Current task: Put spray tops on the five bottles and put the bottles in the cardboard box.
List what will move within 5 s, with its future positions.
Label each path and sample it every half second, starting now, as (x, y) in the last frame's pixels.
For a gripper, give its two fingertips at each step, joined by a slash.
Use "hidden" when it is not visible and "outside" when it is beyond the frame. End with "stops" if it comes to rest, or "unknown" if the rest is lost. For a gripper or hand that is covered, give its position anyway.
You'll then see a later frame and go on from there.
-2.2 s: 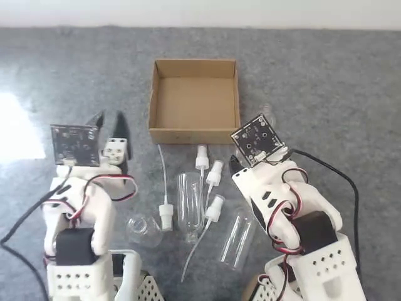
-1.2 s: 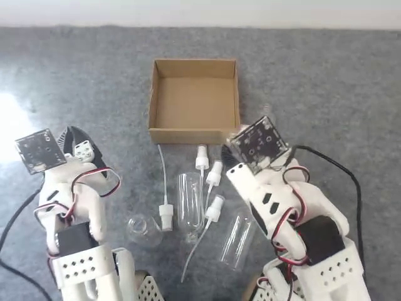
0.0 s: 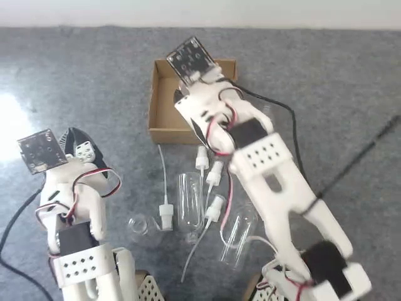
right gripper: (175, 87)/(199, 75) (165, 75)/(189, 63) (160, 70)/(183, 60) (159, 72)/(181, 62) (159, 75)/(180, 65) (157, 76)/(178, 66) (154, 73)/(176, 63) (150, 67)/(172, 56) (149, 61)/(172, 51) (155, 58)/(177, 49) (162, 60)/(185, 51)

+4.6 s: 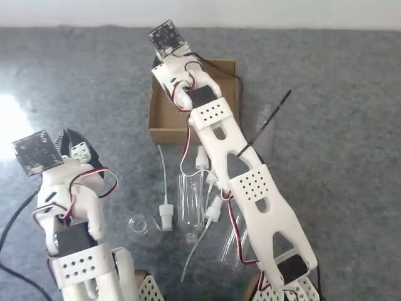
right gripper: (156, 57)/(179, 48) (164, 61)/(186, 52) (177, 65)/(200, 58) (178, 67)/(200, 59) (178, 68)/(200, 61) (175, 68)/(197, 60) (159, 64)/(181, 55) (154, 62)/(176, 53) (155, 62)/(179, 53) (155, 61)/(183, 53) (155, 61)/(187, 50)

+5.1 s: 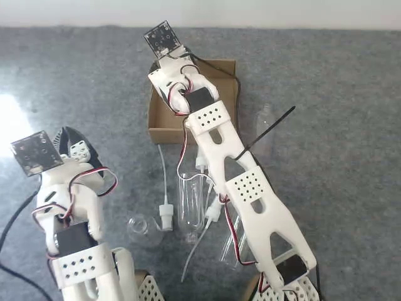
left gripper: (63, 127)/(66, 127) (63, 127)/(66, 127) (63, 127)/(66, 127) (63, 127)/(66, 127) (63, 127)/(66, 126) (62, 125)/(66, 125) (62, 125)/(66, 125) (50, 130)/(54, 129) (16, 147)/(20, 144) (4, 152)/(9, 149) (4, 152)/(8, 149)
right gripper: (155, 61)/(187, 49) (155, 61)/(187, 49) (158, 72)/(190, 60) (162, 83)/(194, 70) (162, 82)/(195, 68) (160, 76)/(195, 62) (177, 103)/(216, 86) (200, 151)/(238, 125) (187, 201)/(217, 164) (159, 225)/(177, 180) (144, 230)/(158, 184)

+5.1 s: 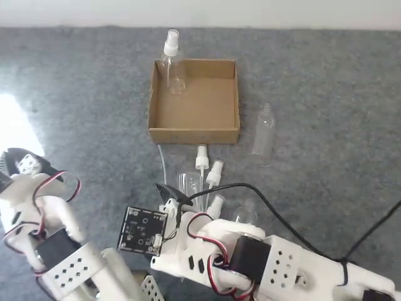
white spray top with tube: (206, 228) (206, 228) (206, 228) (206, 228) (206, 228) (206, 228) (212, 231) (219, 233) stops
left gripper: (4, 152)/(8, 149) (4, 152)/(8, 149) (4, 152)/(8, 149) (4, 152)/(8, 149) (4, 152)/(8, 149) (4, 152)/(8, 149) (4, 152)/(8, 149) (6, 151)/(10, 148) (9, 149)/(13, 146) (18, 144)/(23, 141) (29, 138)/(35, 135)
right gripper: (142, 231)/(155, 184) (139, 234)/(152, 188) (137, 238)/(148, 192) (137, 238)/(148, 194) (138, 236)/(151, 193) (137, 236)/(145, 206) (149, 229)/(159, 202) (161, 222)/(173, 196) (161, 225)/(171, 199) (172, 209)/(185, 183) (201, 184)/(219, 163)

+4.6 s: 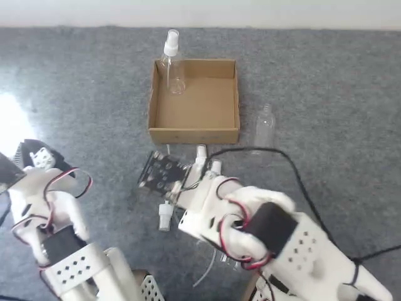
clear plastic bottle: hidden hidden (192, 207) (192, 207) (192, 207) (192, 207) (192, 207) (192, 207) (192, 207) (192, 207) (184, 211)
left gripper: (21, 142)/(25, 140) (31, 136)/(37, 134) (42, 130)/(49, 128) (66, 126)/(74, 125) (89, 127)/(97, 128) (104, 127)/(119, 127) (142, 135)/(159, 138) (173, 144)/(189, 148) (188, 152)/(204, 156) (194, 159)/(211, 162) (196, 159)/(206, 162)
right gripper: (175, 205)/(189, 179) (208, 179)/(227, 159) (241, 152)/(266, 139) (268, 142)/(295, 134) (289, 148)/(315, 145) (293, 154)/(318, 152) stops

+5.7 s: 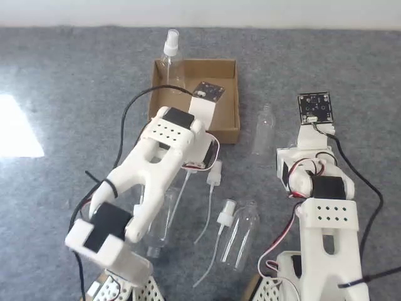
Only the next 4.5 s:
white spray top with tube: (187, 177) (185, 179) (175, 172) (165, 165) (153, 156) (144, 149) (141, 145) (135, 143) (118, 140) (107, 131)
left gripper: (190, 157)/(201, 161) (185, 157)/(196, 160) (174, 150)/(186, 152) (164, 142)/(177, 145) (149, 135)/(163, 136) (138, 129)/(153, 131) (133, 126)/(150, 129) (125, 127)/(143, 129) (104, 128)/(123, 126) (91, 121)/(112, 118)
right gripper: (293, 156)/(318, 154) (293, 156)/(318, 154) (293, 156)/(318, 154) (293, 156)/(318, 154) (287, 157)/(311, 153) (273, 159)/(297, 153) (243, 166)/(266, 154) (211, 172)/(232, 155) (194, 175)/(214, 156) (191, 189)/(208, 168)

